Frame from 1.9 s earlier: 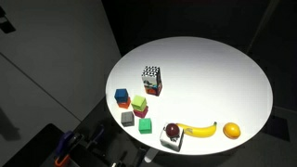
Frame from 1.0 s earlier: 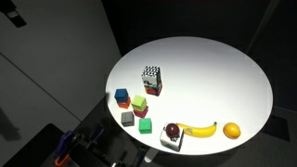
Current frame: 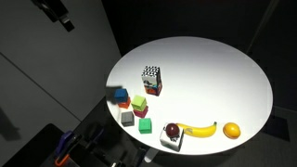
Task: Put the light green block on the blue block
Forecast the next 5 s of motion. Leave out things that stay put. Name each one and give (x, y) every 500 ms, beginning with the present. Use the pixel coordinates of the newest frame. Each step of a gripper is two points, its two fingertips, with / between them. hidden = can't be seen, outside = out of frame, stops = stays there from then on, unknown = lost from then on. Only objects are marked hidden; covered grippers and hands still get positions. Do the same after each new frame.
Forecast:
gripper: (71, 31)/(57, 22) (89, 43)/(75, 35) (103, 55)/(90, 47) (116, 66)/(103, 59) (123, 76)/(110, 68) (129, 86)/(116, 78) (136, 88)/(122, 81) (136, 88)/(122, 81) (136, 92)/(122, 85) (140, 98)/(126, 90) (143, 102)/(129, 94)

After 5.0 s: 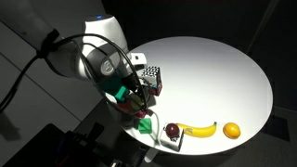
light green block: (139, 103) (139, 103) (139, 103) (139, 103) (140, 103) (139, 97) (133, 88) (125, 84) (118, 83) (116, 85) (116, 86)
gripper: (143, 102)/(129, 94) (147, 101)/(132, 96) (148, 103)/(133, 98) (147, 106)/(137, 103) (147, 104)/(139, 102) (145, 98)/(137, 96) (139, 87)/(131, 86) (129, 82)/(121, 82) (124, 84)/(116, 84) (122, 85)/(113, 86) (121, 86)/(113, 87)

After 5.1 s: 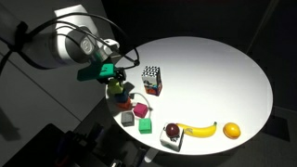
gripper: (122, 86)/(113, 87) (123, 88)/(114, 89) (123, 90)/(115, 91) (127, 88)/(111, 90) (129, 88)/(112, 89) (126, 85)/(110, 85) (125, 83)/(109, 83) (123, 85)/(106, 83) (119, 85)/(103, 81) (116, 80)/(100, 76) (115, 70)/(99, 66)

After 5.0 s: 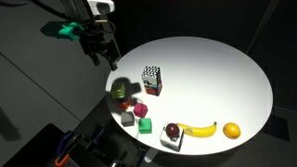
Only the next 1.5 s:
gripper: (115, 70)/(99, 66) (114, 63)/(98, 58) stops

